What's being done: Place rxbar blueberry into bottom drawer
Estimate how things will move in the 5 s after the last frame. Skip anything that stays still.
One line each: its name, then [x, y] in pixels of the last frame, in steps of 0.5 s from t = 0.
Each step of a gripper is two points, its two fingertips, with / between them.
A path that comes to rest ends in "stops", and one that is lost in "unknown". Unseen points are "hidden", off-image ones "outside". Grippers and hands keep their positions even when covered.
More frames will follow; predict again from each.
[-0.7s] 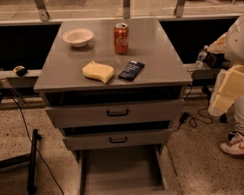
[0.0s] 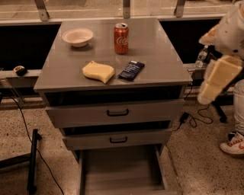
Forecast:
dark blue rxbar snack bar: [131, 70] [131, 70] [131, 70] [131, 70] [131, 70] [130, 69] [129, 68] [129, 66] [142, 70] [158, 92] [160, 112]
robot gripper with yellow fingers: [203, 101]/[200, 41] [178, 88]/[185, 44] [152, 76]/[170, 46] [141, 76]/[157, 48] [133, 78]/[146, 54] [129, 79]/[137, 60] [128, 76]/[131, 66] [128, 74]/[132, 63] [143, 79]/[147, 63] [160, 101]/[161, 80] [163, 122]/[160, 100]

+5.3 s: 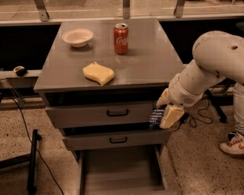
dark blue rxbar snack bar: [159, 117] [152, 138] [145, 160] [142, 164] [138, 164] [133, 167] [131, 168] [129, 168] [122, 176] [114, 184] [111, 187]
robot gripper with yellow fingers: [163, 126]/[158, 104] [155, 147]/[151, 126] [148, 168]/[144, 149] [145, 173]/[141, 153] [141, 173]/[139, 153] [135, 175]/[135, 157] [132, 175]/[133, 158] [131, 176]/[131, 159] [125, 183]/[124, 166] [117, 190]/[115, 174] [113, 193]/[112, 178]

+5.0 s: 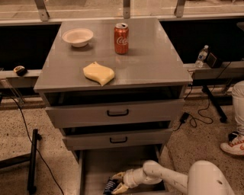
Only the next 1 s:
robot gripper with yellow fingers: [113, 193]/[112, 178] [114, 193]/[113, 174] [117, 193]/[114, 167]

